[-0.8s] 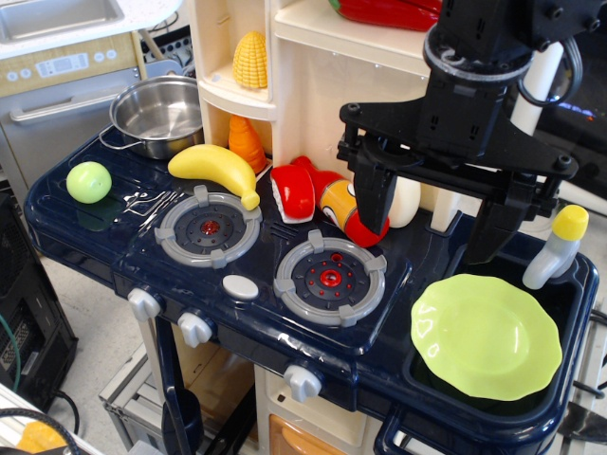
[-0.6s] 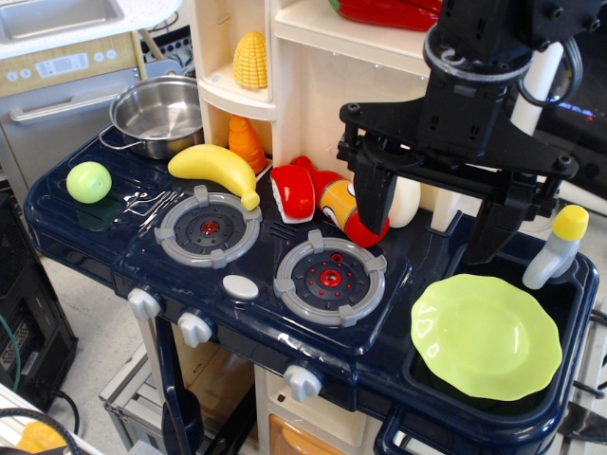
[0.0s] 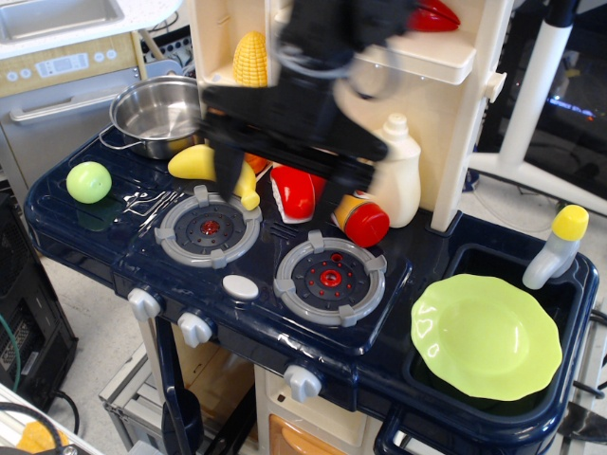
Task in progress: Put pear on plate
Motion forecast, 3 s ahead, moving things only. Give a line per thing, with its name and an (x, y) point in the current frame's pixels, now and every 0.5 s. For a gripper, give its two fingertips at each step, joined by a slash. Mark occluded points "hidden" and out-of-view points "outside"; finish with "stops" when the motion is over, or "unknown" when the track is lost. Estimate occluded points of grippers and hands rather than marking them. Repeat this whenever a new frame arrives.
light green toy pear: (89, 182) (89, 182) (89, 182) (90, 182) (95, 183) (121, 178) (230, 152)
black robot gripper: (226, 200)/(321, 222) (98, 150)/(166, 173) (59, 154)/(107, 178) (59, 162)/(102, 187) (70, 175)/(112, 197) (98, 180)/(143, 202) (195, 155)/(263, 181)

